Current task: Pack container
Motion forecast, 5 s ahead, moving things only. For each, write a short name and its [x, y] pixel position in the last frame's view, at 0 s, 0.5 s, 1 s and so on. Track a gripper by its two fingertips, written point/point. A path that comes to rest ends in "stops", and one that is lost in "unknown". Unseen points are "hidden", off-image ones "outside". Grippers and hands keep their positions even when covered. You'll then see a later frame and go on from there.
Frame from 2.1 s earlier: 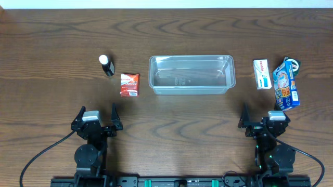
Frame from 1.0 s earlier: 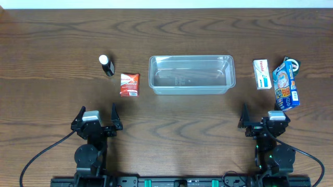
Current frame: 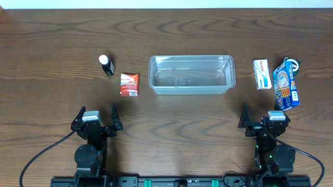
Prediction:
left gripper: [84, 106]/[114, 103] [84, 106]/[114, 103] [84, 106]/[114, 103] [83, 105]/[113, 102] [78, 102]/[111, 99] [76, 94]/[110, 92] [80, 93]/[113, 92] [91, 89]/[122, 89] [103, 84]/[133, 85] [114, 82]/[141, 84] [118, 83]/[142, 85]

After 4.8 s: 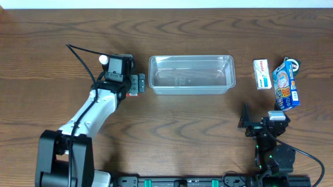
small red medicine box: [130, 85] [130, 85] [129, 84] [128, 80] [130, 71] [157, 61] hidden hidden hidden hidden hidden
left gripper: [118, 83]/[143, 84] [119, 84]/[141, 85] [120, 84]/[140, 85] [118, 80]/[138, 81] [119, 74]/[141, 76] [145, 65]/[167, 69] [158, 68]/[179, 73] [163, 73]/[183, 78] [163, 76]/[182, 81] [161, 77]/[181, 82] [160, 76]/[180, 82]

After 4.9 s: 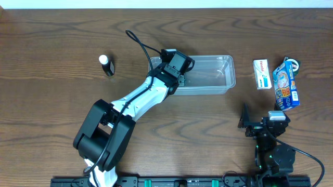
dark bottle with white cap: [107, 65] [107, 65] [107, 65] [107, 65] [107, 65] [107, 65] [107, 65] [105, 61] [114, 55] [137, 56] [158, 62]
left gripper: [160, 77]/[180, 82] [158, 75]/[179, 81] [111, 61]/[137, 62] [93, 59]/[121, 58] [98, 62]/[117, 61] [101, 63]/[114, 62] [101, 63]/[113, 62] [99, 60]/[112, 59] [107, 55]/[121, 56] [129, 58]/[143, 60] [150, 64]/[163, 67]

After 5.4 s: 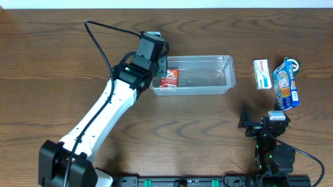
left gripper: [152, 67]/[164, 70] [154, 68]/[166, 72] [155, 71]/[167, 75] [155, 72]/[167, 76] [153, 73]/[167, 77] [151, 69]/[168, 73] [152, 67]/[171, 72] [116, 61]/[137, 57] [95, 60]/[116, 53] [92, 60]/[112, 53] [92, 60]/[112, 53]
right gripper: [245, 103]/[276, 103] [245, 103]/[276, 103] [245, 103]/[276, 103] [245, 103]/[276, 103] [245, 103]/[276, 103] [245, 103]/[276, 103] [245, 103]/[276, 103] [245, 103]/[276, 103] [245, 103]/[277, 103] [255, 92]/[286, 92] [267, 78]/[298, 80]

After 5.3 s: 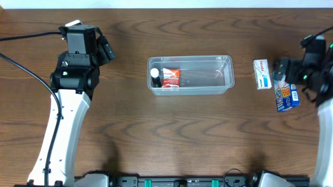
large blue printed box: [286, 86] [286, 86] [286, 86] [286, 86] [286, 86] [274, 62] [231, 48] [205, 63] [206, 75] [204, 82] [204, 85]
right gripper: [275, 70]/[305, 73] [277, 77]/[304, 78] [279, 83]/[304, 84] [282, 85]/[301, 85] [284, 84]/[299, 84] [276, 64]/[290, 61] [235, 56]/[245, 47] [208, 72]/[213, 59] [210, 83]/[213, 70] [210, 89]/[213, 76] [209, 89]/[213, 76]

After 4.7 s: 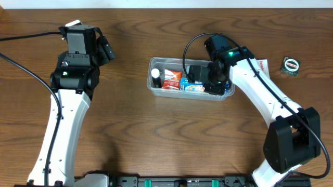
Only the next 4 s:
right gripper: [210, 91]/[212, 78] [208, 88]/[213, 74] [206, 85]/[214, 69] [208, 79]/[218, 64] [239, 69]/[259, 63] [254, 72]/[277, 71] [252, 77]/[274, 76] [252, 79]/[273, 78] [255, 79]/[271, 78]

